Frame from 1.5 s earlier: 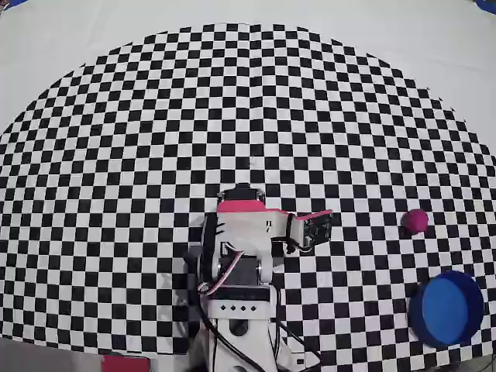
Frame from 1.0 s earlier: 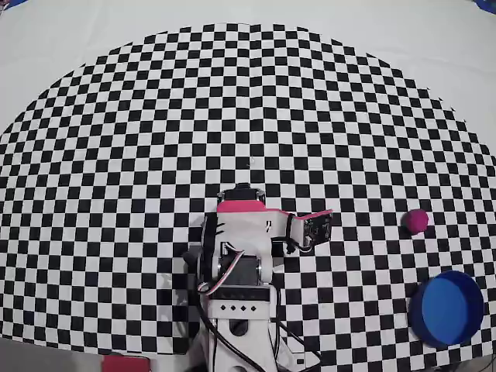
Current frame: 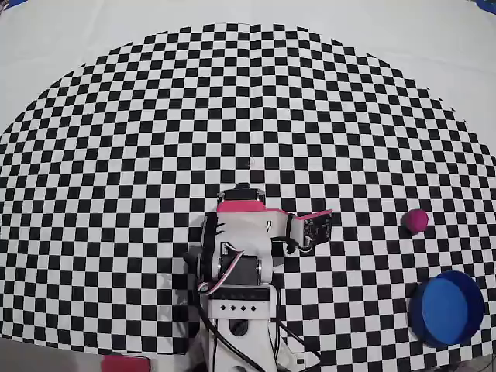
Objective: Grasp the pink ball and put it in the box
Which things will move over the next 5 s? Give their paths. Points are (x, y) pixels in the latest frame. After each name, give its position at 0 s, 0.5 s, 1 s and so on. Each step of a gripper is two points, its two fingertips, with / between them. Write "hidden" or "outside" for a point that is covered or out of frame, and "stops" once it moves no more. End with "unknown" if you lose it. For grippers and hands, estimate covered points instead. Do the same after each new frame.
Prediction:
gripper: (249, 170)/(249, 169) (249, 170)/(249, 169) (248, 170)/(248, 169) (248, 170)/(248, 169) (248, 170)/(248, 169) (248, 170)/(248, 169) (248, 170)/(248, 169) (248, 170)/(248, 169) (248, 170)/(248, 169) (248, 157)/(248, 157) (247, 109)/(243, 92)

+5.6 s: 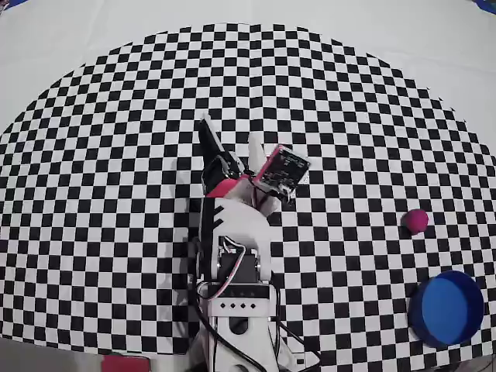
gripper: (253, 109)/(220, 98) (260, 103)/(223, 102) (284, 107)/(247, 102) (320, 116)/(285, 105) (354, 130)/(320, 115) (380, 143)/(348, 123) (412, 168)/(384, 143) (433, 192)/(408, 163) (445, 209)/(423, 178) (449, 218)/(428, 187) (440, 219)/(420, 190)

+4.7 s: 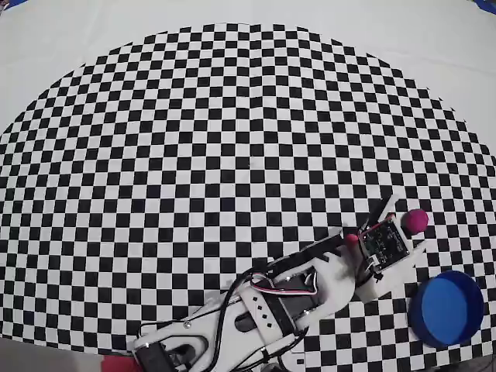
gripper: (447, 219)/(427, 188) (438, 222)/(419, 193) (446, 216)/(427, 188) (448, 216)/(430, 189) (452, 214)/(435, 188) (454, 215)/(437, 189) (454, 215)/(438, 190) (455, 215)/(439, 191) (457, 214)/(441, 191) (450, 220)/(435, 197) (451, 215)/(435, 192)

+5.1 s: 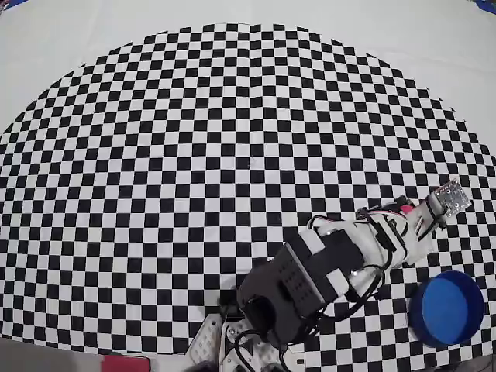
gripper: (451, 215)/(435, 192) (449, 217)/(433, 194) (453, 213)/(438, 191) (451, 218)/(436, 195) (451, 218)/(443, 205) (452, 218)/(445, 208) (472, 209)/(466, 199) (484, 210)/(478, 199) (491, 231)/(486, 219) outside/(494, 236) outside

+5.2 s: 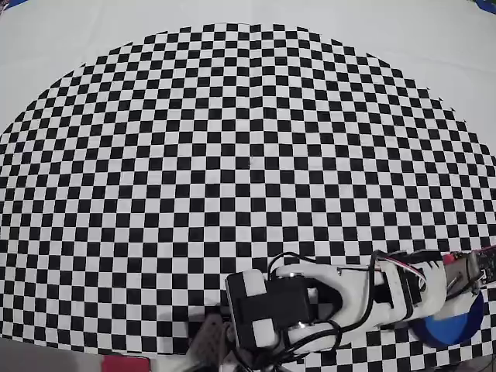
gripper: outside outside outside outside outside (493, 299)/(491, 286) (491, 300)/(489, 288) (491, 300)/(489, 288) (491, 300)/(489, 288) (491, 300)/(489, 288) (491, 300)/(487, 271)

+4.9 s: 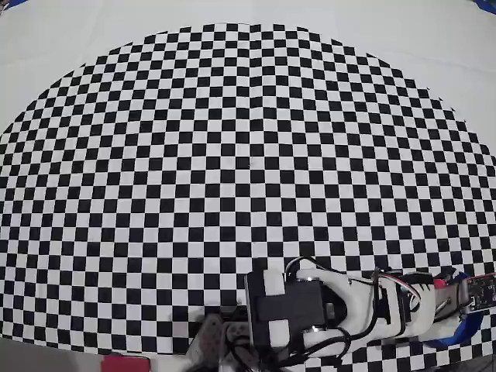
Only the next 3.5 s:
gripper: (491, 300)/(487, 273) (494, 288)/(491, 258) outside (429, 140)/(429, 139) (322, 122)/(322, 122) (258, 124)/(258, 124) (240, 152)/(240, 152) (241, 168)/(241, 167)

